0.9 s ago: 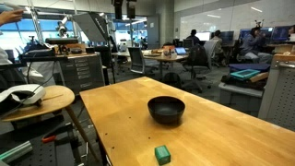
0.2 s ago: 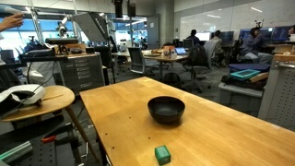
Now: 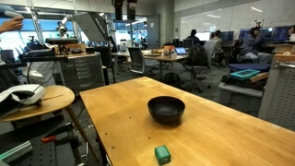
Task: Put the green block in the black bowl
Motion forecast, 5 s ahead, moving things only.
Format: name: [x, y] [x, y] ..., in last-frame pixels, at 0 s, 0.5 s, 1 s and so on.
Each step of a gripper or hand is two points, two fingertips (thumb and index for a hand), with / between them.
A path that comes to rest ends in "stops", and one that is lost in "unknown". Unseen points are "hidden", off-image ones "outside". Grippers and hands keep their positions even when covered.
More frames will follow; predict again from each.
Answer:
human hand: [22, 18]/[23, 25] [21, 26]/[22, 31] [20, 35]/[21, 40] [19, 42]/[20, 46] [17, 48]/[18, 52] [14, 54]/[16, 58] [13, 59]/[14, 63] [11, 68]/[13, 72] [12, 70]/[13, 76] [11, 70]/[13, 75] [12, 55]/[14, 60]
gripper: [132, 19]/[120, 21] [141, 35]/[130, 34] [147, 57]/[138, 52] [159, 80]/[151, 71] [163, 101]/[156, 89] [167, 119]/[158, 105] [163, 137]/[155, 120] [158, 153]/[151, 133] [162, 160]/[154, 138] [163, 163]/[157, 148] [164, 156]/[159, 145]

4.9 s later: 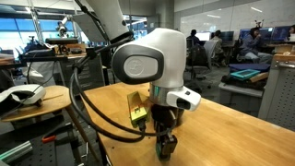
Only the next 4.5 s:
green block: [163, 152] [165, 138] [167, 120] [164, 100] [162, 93] [165, 98] [170, 105] [170, 110] stops
human hand: [12, 56]/[14, 61] [14, 50]/[16, 54] [21, 44]/[23, 48] [30, 45]/[31, 49] [34, 50]/[35, 54] [35, 57]/[35, 61] [35, 63]/[33, 68] [34, 61]/[34, 66] [38, 49]/[38, 53] [42, 37]/[43, 41]
gripper: [164, 157]/[159, 146] [167, 145]/[162, 135] [169, 125]/[163, 118] [167, 102]/[161, 98] [163, 94]/[157, 91] [169, 100]/[163, 96] [173, 110]/[167, 105] [174, 113]/[166, 108] [178, 103]/[166, 96] [176, 88]/[165, 79]

